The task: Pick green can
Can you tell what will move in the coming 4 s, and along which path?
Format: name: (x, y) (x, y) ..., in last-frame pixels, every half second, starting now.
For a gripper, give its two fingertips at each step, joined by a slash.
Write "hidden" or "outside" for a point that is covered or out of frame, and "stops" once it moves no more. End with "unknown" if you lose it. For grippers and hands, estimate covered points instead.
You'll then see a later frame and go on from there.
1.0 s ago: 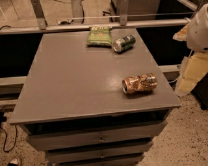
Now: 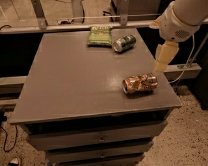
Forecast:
robot gripper: (157, 74)/(150, 26) (148, 68)/(140, 25) (138, 61)/(129, 24) (131, 57)/(122, 25) (129, 57)/(122, 29) (128, 56)/(123, 35) (126, 54)/(124, 41) stops

